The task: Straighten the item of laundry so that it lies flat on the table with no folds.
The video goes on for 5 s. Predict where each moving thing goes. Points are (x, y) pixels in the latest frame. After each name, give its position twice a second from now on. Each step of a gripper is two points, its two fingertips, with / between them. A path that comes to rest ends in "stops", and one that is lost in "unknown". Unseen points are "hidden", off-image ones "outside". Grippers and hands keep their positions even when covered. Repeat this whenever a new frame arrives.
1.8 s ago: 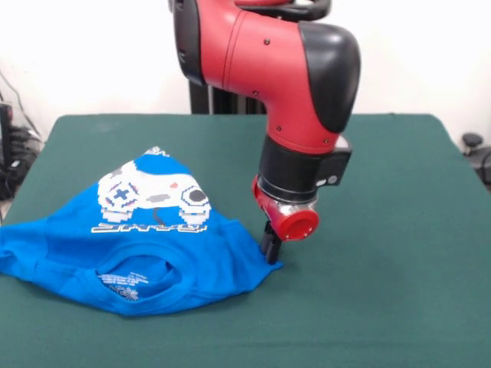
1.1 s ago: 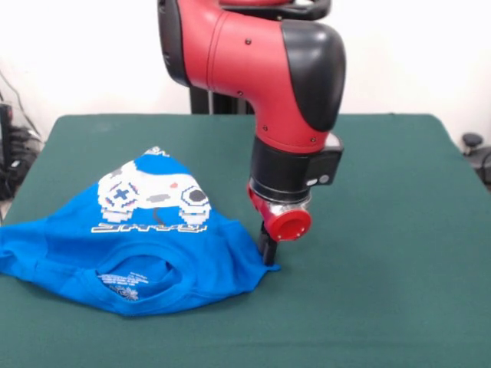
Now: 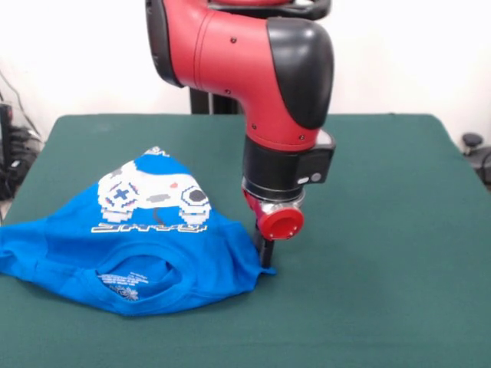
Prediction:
gripper: (262, 265)/(258, 254) (242, 261)/(236, 246) (236, 254)/(236, 254) (233, 249)/(233, 249) (246, 215)/(246, 215) (276, 205)/(276, 205) (304, 206)/(296, 195) (288, 197)/(274, 181) (202, 201)/(196, 184) (153, 225)/(156, 207) (183, 248)/(185, 228)

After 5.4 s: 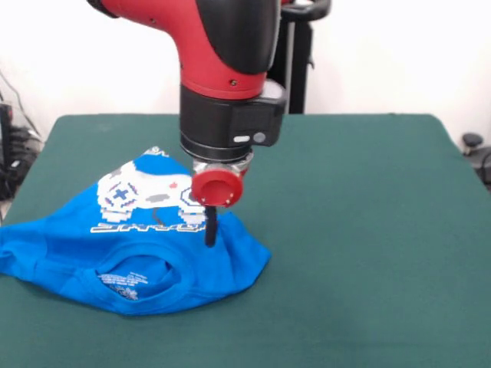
blue printed T-shirt: (137, 241) (137, 241) (137, 241) (137, 241) (137, 241) (137, 241) (137, 242) (135, 242) (136, 239) (173, 235) (222, 240)
gripper: (206, 243)/(207, 222) (239, 249)/(236, 227) (249, 256)/(245, 234) (253, 260)/(249, 238) (255, 263)/(250, 241) (248, 269)/(244, 248) (237, 270)/(235, 254) (229, 268)/(229, 268) (240, 238)/(240, 238) (277, 171)/(277, 171) (355, 158)/(355, 158)

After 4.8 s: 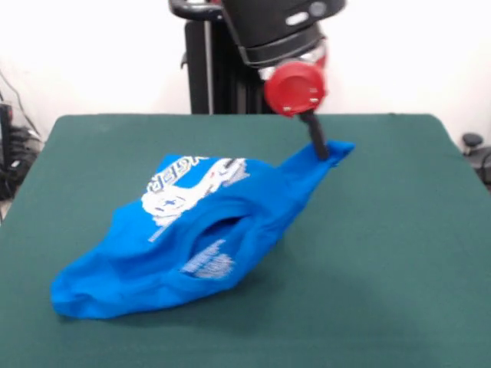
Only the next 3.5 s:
blue printed T-shirt: (195, 233) (262, 249) (334, 259) (372, 273) (377, 287) stops
gripper: (315, 156)/(315, 156) (404, 163)/(404, 163) (487, 158)/(487, 158) outside outside (457, 302)/(433, 277) (481, 213)/(453, 190) outside/(466, 100)

